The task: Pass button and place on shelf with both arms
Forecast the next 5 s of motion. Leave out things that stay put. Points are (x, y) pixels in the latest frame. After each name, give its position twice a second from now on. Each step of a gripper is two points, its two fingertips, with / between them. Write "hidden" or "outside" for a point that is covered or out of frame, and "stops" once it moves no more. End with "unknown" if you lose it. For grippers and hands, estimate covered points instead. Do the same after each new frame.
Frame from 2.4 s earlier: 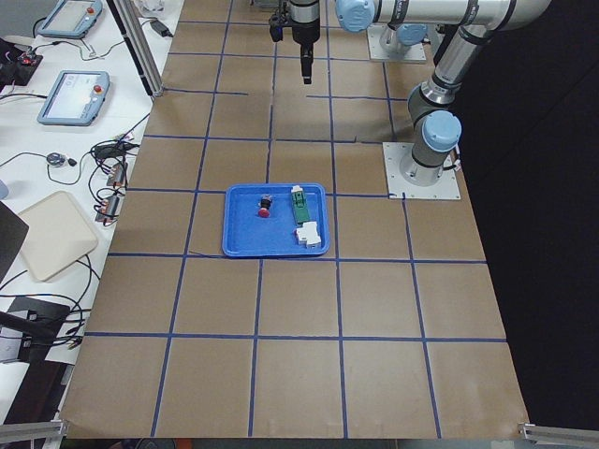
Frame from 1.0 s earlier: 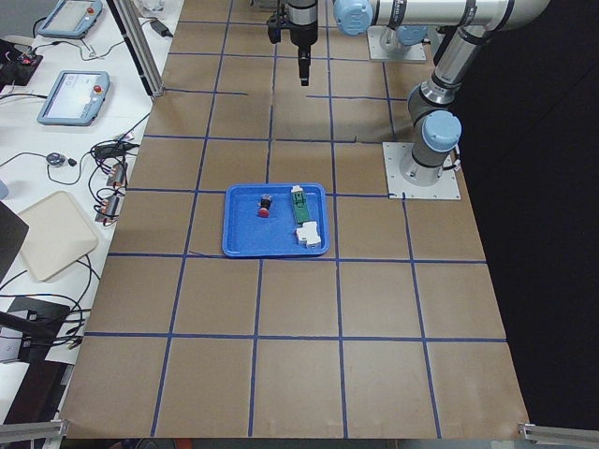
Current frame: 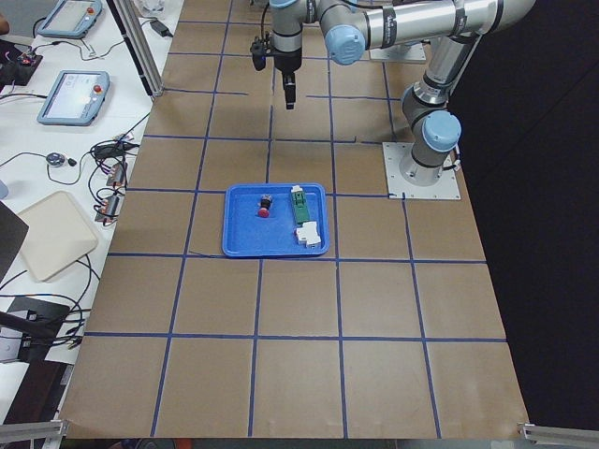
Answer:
robot's left gripper: (290, 110)/(287, 91) (280, 150)/(270, 128) (276, 194)/(260, 172) (277, 222)/(254, 205) (265, 207)/(237, 199) (258, 201)/(231, 199) (260, 191)/(233, 192) (268, 189)/(240, 191) (267, 195)/(240, 197) (271, 203)/(245, 203) (276, 208)/(250, 208)

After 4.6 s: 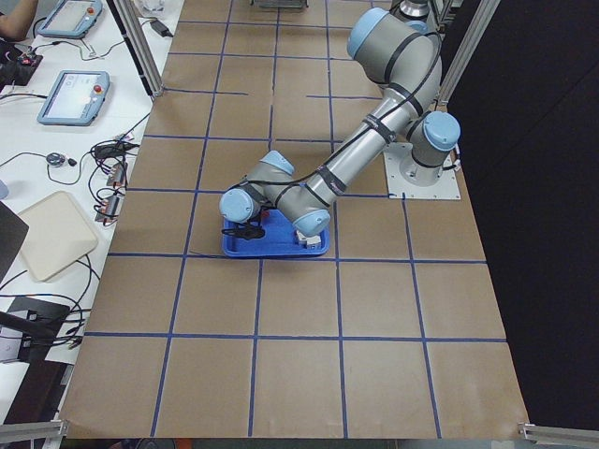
red and black push button: (265, 206) hidden hidden hidden hidden hidden hidden (259, 142) hidden hidden hidden
robot's left gripper: (272, 204)/(246, 204) (277, 208)/(252, 208) (276, 212)/(251, 212) (275, 213)/(252, 213) (272, 213)/(256, 212) (269, 213)/(258, 213) (258, 198)/(247, 198) (250, 131)/(238, 131) (264, 64)/(253, 65) (274, 35)/(263, 36) (281, 23)/(270, 25)

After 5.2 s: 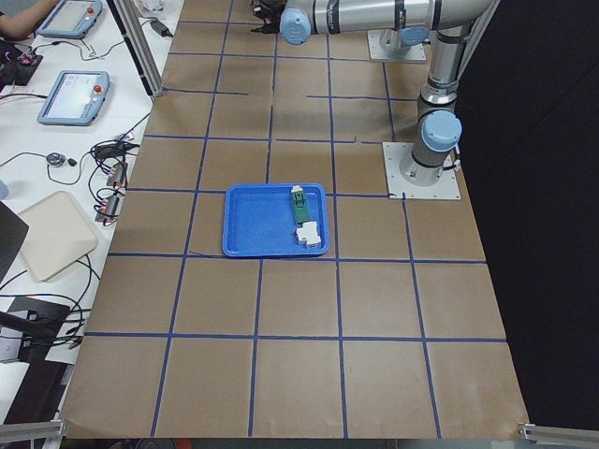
robot's left gripper: (282, 20)/(272, 22) (286, 14)/(276, 15) (289, 11)/(278, 13) (291, 8)/(280, 9) (291, 6)/(280, 8) (291, 5)/(280, 6) (292, 5)/(280, 6) (296, 2)/(274, 6) (286, 14)/(261, 14) (277, 66)/(252, 56) (280, 89)/(264, 71)
robot's right gripper: (302, 3)/(278, 2) (297, 4)/(273, 2) (297, 4)/(274, 1) (297, 6)/(273, 3) (296, 5)/(275, 2) (292, 6)/(279, 4) (292, 5)/(282, 3) (293, 5)/(282, 4) (291, 4)/(280, 2) outside outside

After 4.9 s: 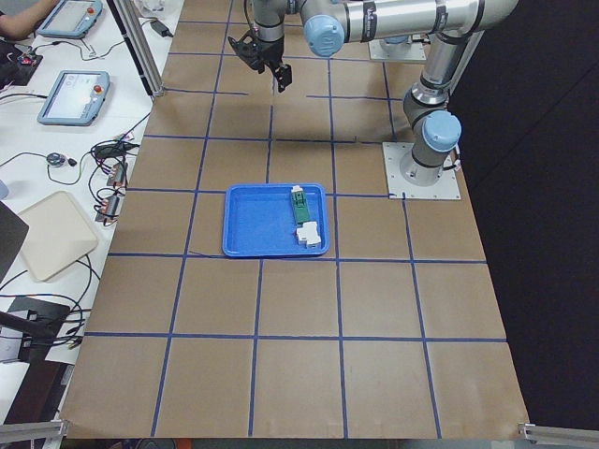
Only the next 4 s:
robot's left gripper: (281, 92)/(263, 75) (284, 78)/(275, 58) (293, 83)/(294, 64) (299, 87)/(305, 69) stops

